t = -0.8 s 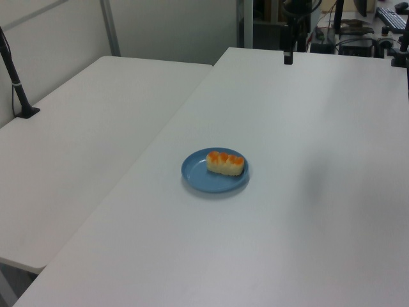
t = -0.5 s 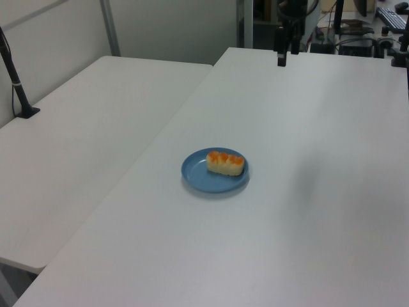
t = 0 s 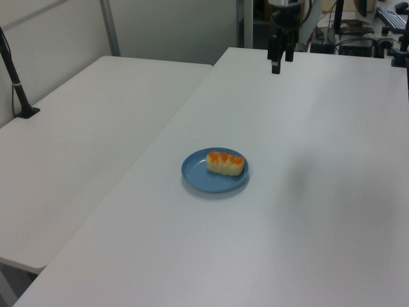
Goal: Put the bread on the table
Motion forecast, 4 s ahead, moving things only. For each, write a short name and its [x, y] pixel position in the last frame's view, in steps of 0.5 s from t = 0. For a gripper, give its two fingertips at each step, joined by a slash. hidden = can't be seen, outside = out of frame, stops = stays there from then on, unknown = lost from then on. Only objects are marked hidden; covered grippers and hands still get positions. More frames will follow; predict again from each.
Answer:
yellow bread with orange top: [226, 163] [226, 163] [225, 163] [224, 161] [225, 145] [261, 133] [285, 140] stops
gripper: [288, 63]/[276, 74] [252, 106]/[238, 117] [240, 140]/[226, 154] [236, 158]/[224, 170] [225, 142]/[218, 147] [273, 122]/[269, 128] [292, 136]/[288, 146] [295, 90]/[284, 105] [314, 52]/[304, 65]

